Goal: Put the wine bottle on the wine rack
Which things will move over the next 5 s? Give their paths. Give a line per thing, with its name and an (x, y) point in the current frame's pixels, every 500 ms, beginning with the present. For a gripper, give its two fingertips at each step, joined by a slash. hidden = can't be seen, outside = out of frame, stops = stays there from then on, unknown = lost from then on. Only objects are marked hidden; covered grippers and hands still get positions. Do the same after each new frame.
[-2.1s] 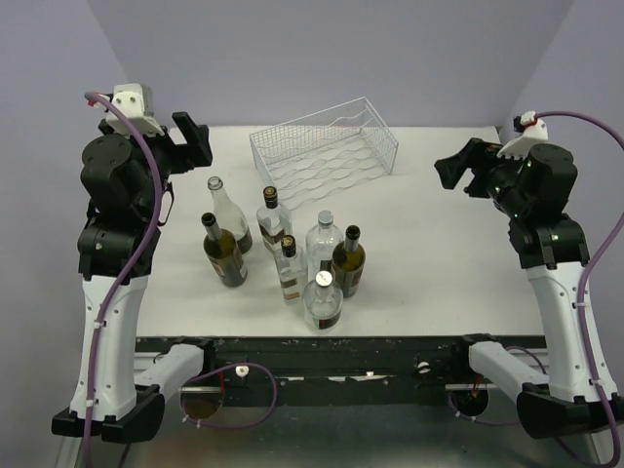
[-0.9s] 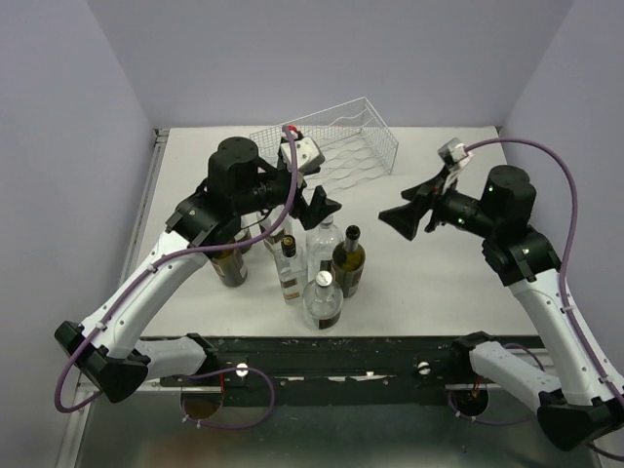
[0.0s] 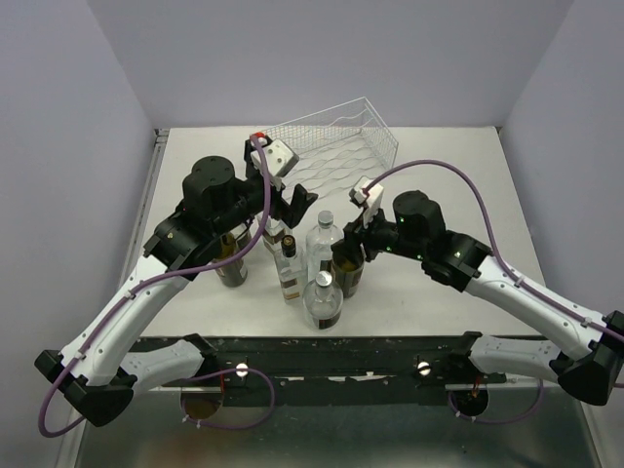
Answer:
olive green wine bottle with brown label: (348, 264) (351, 267) (382, 233) (403, 209) (404, 197) (404, 195) (404, 196) (407, 190) (406, 182) (400, 187) (396, 191)
robot's left gripper: (287, 164)/(317, 194) (289, 164)/(318, 194) (308, 164)/(334, 195) (339, 162)/(359, 193) (369, 175)/(385, 201) (390, 194)/(396, 225) (399, 211)/(400, 238) (394, 192)/(400, 224) (389, 171)/(395, 207) (385, 168)/(389, 205) (391, 156)/(389, 190)
robot's right gripper: (332, 246)/(344, 231) (343, 238)/(350, 230) (377, 200)/(388, 194) (406, 174)/(419, 171) (412, 152)/(424, 150) (420, 152)/(433, 150) (412, 158)/(423, 156) (417, 165)/(449, 156) (443, 183)/(479, 170) (484, 199)/(520, 185) (438, 196)/(475, 185)

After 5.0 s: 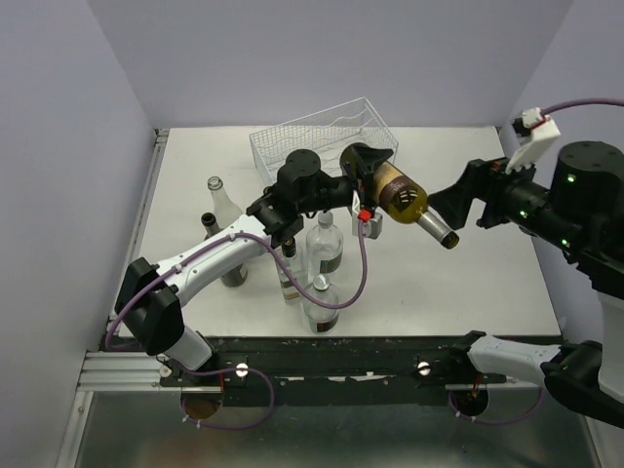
olive green wine bottle with brown label: (396, 191) (399, 188) (396, 187) (398, 187) (409, 178) (414, 170) (400, 182) (385, 194) (376, 198) (374, 193) (371, 177)
robot's left gripper: (393, 154)/(390, 187) (405, 150)/(396, 173) (404, 149)/(394, 172) (403, 152)/(394, 177) (401, 155)/(393, 180) (385, 149)/(387, 178) (333, 111)/(362, 156) (300, 157)/(333, 187) (285, 152)/(321, 180) (292, 150)/(327, 179) (300, 150)/(334, 181)
robot's right gripper: (428, 197)/(464, 187) (406, 231)/(438, 222) (402, 241)/(423, 235) (401, 244)/(423, 237) (408, 244)/(419, 241) (425, 210)/(437, 208) (412, 220)/(425, 219) (392, 239)/(403, 238) (381, 240)/(392, 239) (384, 231)/(394, 230) (376, 208)/(386, 205)

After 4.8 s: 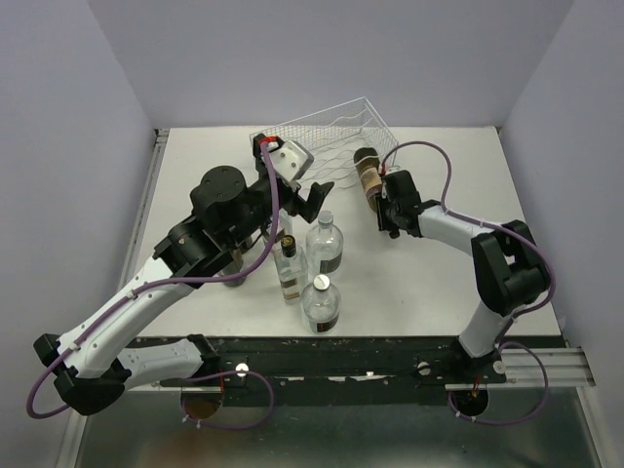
olive green wine bottle with brown label: (372, 185) (370, 168) (365, 155) (365, 153) (368, 153) (371, 155) (371, 155) (371, 154) (370, 152) stops
robot's right gripper: (380, 222)/(390, 220) (377, 198)/(386, 195) (376, 189)/(385, 187) (370, 188)/(383, 185) (372, 199)/(399, 194) (378, 199)/(402, 197) (407, 211)/(407, 211) (409, 198)/(409, 198) (410, 197)/(410, 197) (408, 201)/(408, 201) (407, 195)/(409, 195)

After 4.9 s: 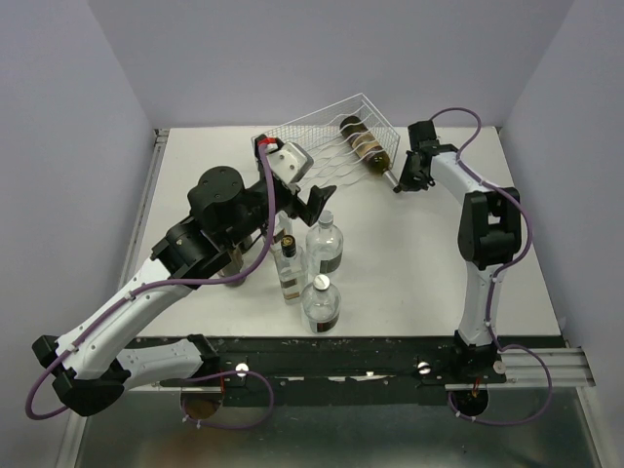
clear square bottle with black and gold cap: (291, 272) (291, 272) (291, 272) (291, 272) (289, 269) (287, 263) (291, 255) (333, 225) (386, 233) (416, 266) (416, 275)
robot's left gripper: (302, 153)/(335, 185) (295, 151)/(330, 182) (227, 152)/(272, 169) (214, 161)/(259, 174) (203, 162)/(249, 174) (195, 165)/(241, 176) (193, 165)/(240, 176) (199, 163)/(245, 176) (307, 175)/(335, 210) (370, 224)/(372, 266) (401, 251)/(396, 288)
robot's right gripper: (405, 191)/(405, 191) (401, 169)/(424, 173) (321, 220)/(339, 199) (282, 259)/(295, 229) (273, 247)/(279, 237) (272, 246)/(278, 236) (274, 221)/(282, 211) (317, 171)/(328, 160) (385, 183)/(397, 173) (417, 235)/(428, 225) (414, 234)/(424, 225)

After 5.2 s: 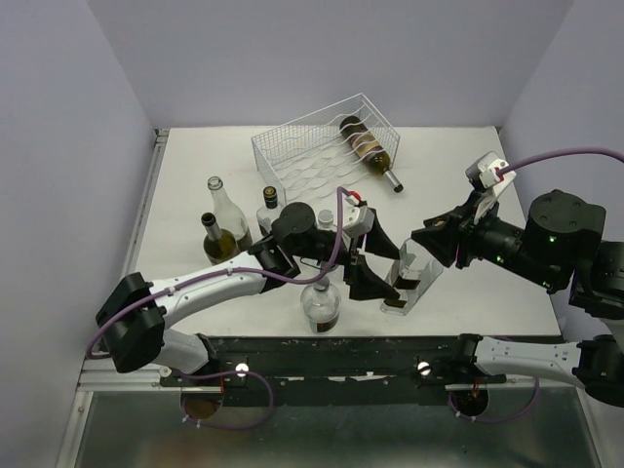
clear square bottle with black and gold cap: (413, 273) (413, 252) (415, 246) (416, 245) (417, 234) (421, 234) (422, 236) (417, 231) (412, 227) (411, 226) (418, 209)
robot's left gripper: (405, 257)/(401, 292) (417, 257)/(415, 289) (415, 255)/(413, 289) (413, 255)/(412, 285) (398, 228)/(403, 259) (394, 195)/(394, 225) (400, 187)/(393, 209) (402, 179)/(394, 199) (401, 180)/(392, 200) (399, 181)/(390, 200) (399, 177)/(393, 205)
robot's right gripper: (414, 231)/(423, 222) (416, 217)/(426, 208) (423, 207)/(433, 198) (427, 203)/(437, 195) (445, 226)/(471, 203) (464, 213)/(493, 196) (425, 243)/(461, 227) (412, 266)/(444, 252) (407, 273)/(437, 261) (416, 278)/(427, 272) (429, 264)/(442, 261)

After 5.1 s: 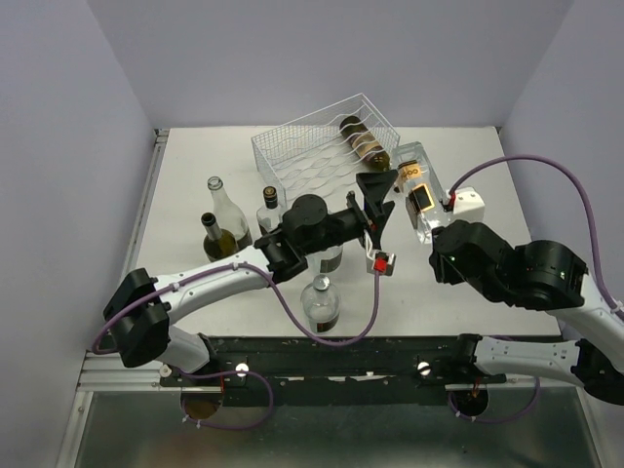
clear square bottle with black and gold cap: (422, 200) (409, 192) (365, 213) (356, 204) (351, 188) (338, 162) stops
robot's left gripper: (397, 174)/(395, 203) (337, 146)/(367, 182) (296, 158)/(334, 188) (294, 164)/(331, 193) (307, 167)/(342, 196) (312, 166)/(347, 197) (314, 168)/(349, 199) (314, 170)/(349, 201) (308, 164)/(344, 194) (284, 171)/(322, 195) (257, 179)/(298, 190)
robot's right gripper: (432, 257)/(446, 254) (414, 248)/(426, 246) (376, 253)/(386, 251) (368, 242)/(377, 240) (361, 224)/(370, 222) (348, 199)/(357, 198) (343, 192)/(351, 190) (337, 184)/(359, 181) (347, 163)/(372, 158) (351, 207)/(372, 198) (329, 257)/(351, 236)

